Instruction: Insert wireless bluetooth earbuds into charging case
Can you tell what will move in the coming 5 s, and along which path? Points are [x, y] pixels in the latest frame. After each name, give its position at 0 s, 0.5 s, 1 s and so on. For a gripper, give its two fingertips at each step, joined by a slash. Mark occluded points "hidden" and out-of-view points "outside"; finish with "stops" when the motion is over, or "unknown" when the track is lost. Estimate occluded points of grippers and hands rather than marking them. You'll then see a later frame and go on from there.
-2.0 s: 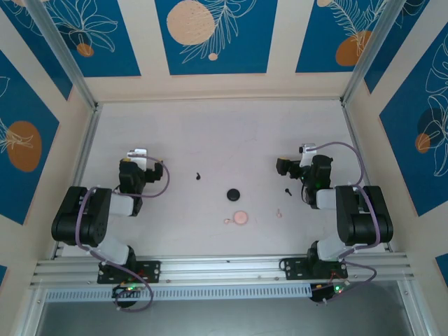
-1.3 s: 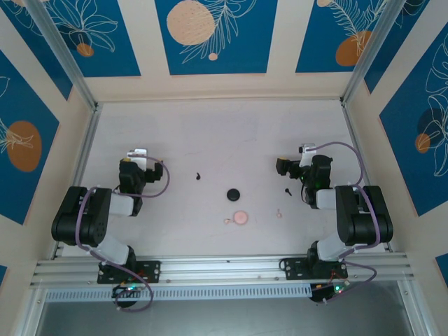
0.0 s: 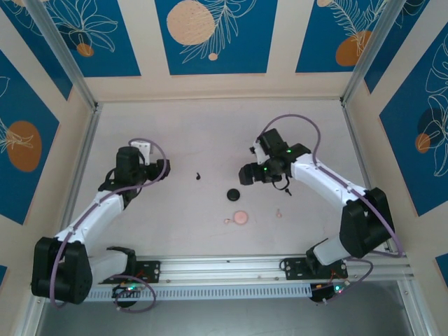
black round charging case: [233, 195] [233, 195] [233, 193] [232, 190] [232, 188] hidden hidden hidden [211, 176] [212, 181] [215, 191]
robot's left gripper: [150, 161]/[167, 161] [148, 173]/[164, 172] [148, 175]/[165, 174] [148, 176]/[165, 175] [169, 176]/[179, 179] [196, 180]/[203, 190] [205, 178]/[212, 188] [208, 174]/[215, 183] [210, 176]/[213, 179] [211, 184]/[213, 188] [215, 197]/[215, 201]
robot's right gripper: [249, 177]/[269, 175] [233, 193]/[251, 191] [231, 192]/[248, 190] [234, 192]/[246, 190] [232, 183]/[243, 184] [223, 166]/[231, 168] [210, 167]/[217, 167] [210, 170]/[217, 170] [209, 171]/[220, 171] [233, 172]/[243, 160] [231, 191]/[232, 177]

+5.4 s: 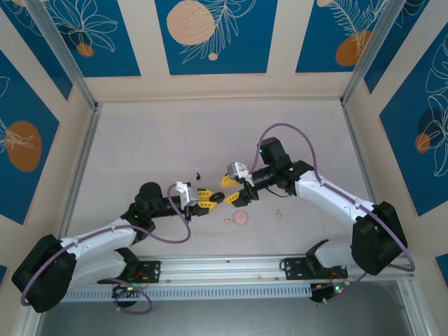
robot's left gripper: [215, 198]/[216, 202] [216, 197]/[216, 202] [211, 190]/[214, 203] [211, 196]/[213, 207] [213, 198]/[214, 203] [214, 198]/[215, 201] [217, 196]/[217, 200] [216, 193]/[218, 202] [211, 193]/[213, 205] [212, 197]/[213, 207] [212, 198]/[213, 205]
robot's right gripper: [225, 198]/[224, 185] [223, 196]/[222, 192] [230, 192]/[230, 189] [225, 193]/[224, 190] [222, 196]/[222, 193] [229, 198]/[229, 183] [224, 196]/[223, 184] [224, 193]/[223, 189] [224, 194]/[224, 190] [221, 198]/[221, 194] [219, 198]/[218, 195]

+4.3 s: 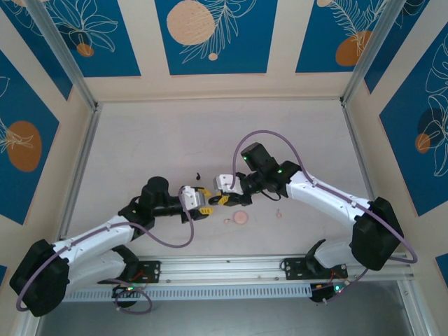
black round charging case: [216, 200] [214, 200] [213, 200] [212, 197] [212, 194] [199, 183] [180, 172] [166, 169] stops
black earbud: [198, 176] [198, 176] [198, 176] [198, 176] [198, 176] [198, 176] [198, 176] [198, 176] [198, 176] hidden [209, 176]
robot's left gripper: [211, 196]/[213, 207] [212, 197]/[213, 206] [212, 199]/[213, 204] [212, 197]/[213, 201] [212, 196]/[213, 200] [201, 188]/[203, 191] [176, 174]/[180, 176] [166, 173]/[169, 174] stops
robot's right gripper: [222, 197]/[222, 194] [219, 198]/[219, 195] [219, 200]/[218, 192] [220, 193]/[219, 183] [220, 187]/[219, 177] [222, 168]/[225, 160] [208, 156]/[215, 150] [194, 164]/[201, 159] [190, 174]/[196, 168] [195, 178]/[201, 171] [201, 177]/[207, 170]

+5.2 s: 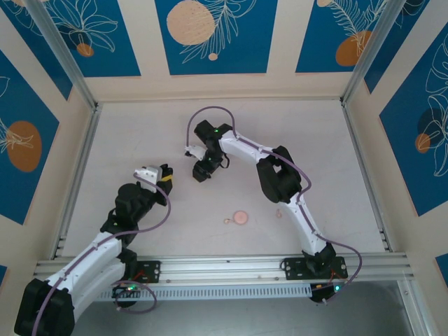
black earbud: [209, 176] [222, 186] [224, 188] hidden hidden hidden [225, 190] stops
robot's right gripper: [203, 177]/[210, 170] [218, 187]/[225, 180] [222, 183]/[229, 174] [230, 187]/[228, 176] [229, 188]/[226, 177] [231, 190]/[227, 180] [233, 191]/[231, 181] [238, 198]/[237, 189] [230, 184]/[232, 175] [228, 184]/[234, 177] [228, 190]/[234, 184]

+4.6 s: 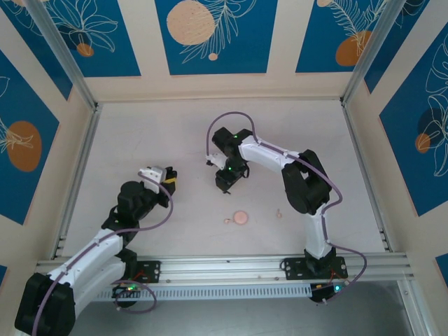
black round charging case: [170, 174] [171, 173] [171, 173] [172, 173] [176, 173] [186, 175] [200, 176] [208, 176] [214, 176] [218, 178] [216, 179]
robot's left gripper: [170, 176]/[173, 178] [170, 175]/[173, 176] [171, 175]/[174, 177] [171, 176]/[174, 177] [173, 176]/[176, 178] [183, 176]/[185, 177] [203, 180]/[206, 182] [211, 179]/[213, 181] [215, 180]/[217, 183] [218, 182]/[220, 184] [217, 183]/[219, 186]
robot's right gripper: [228, 186]/[234, 180] [229, 190]/[234, 185] [229, 191]/[233, 187] [229, 190]/[232, 186] [229, 188]/[231, 185] [231, 183]/[234, 181] [238, 175]/[241, 174] [237, 168]/[240, 167] [233, 161]/[236, 160] [229, 163]/[232, 161] [221, 169]/[223, 167]

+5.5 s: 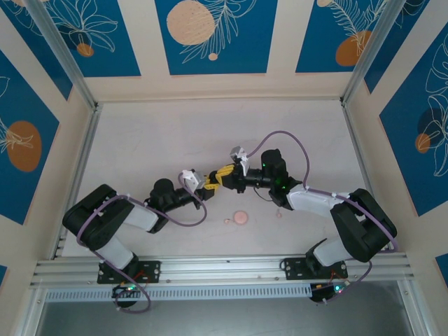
robot's right gripper: [219, 171]/[221, 168] [218, 171]/[220, 168] [217, 171]/[219, 169] [215, 174]/[218, 170] [215, 176]/[220, 168] [222, 166]/[228, 161] [227, 171]/[231, 171] [223, 172]/[225, 173] [221, 174]/[223, 175] [219, 175]/[220, 175] [217, 175]/[219, 175]

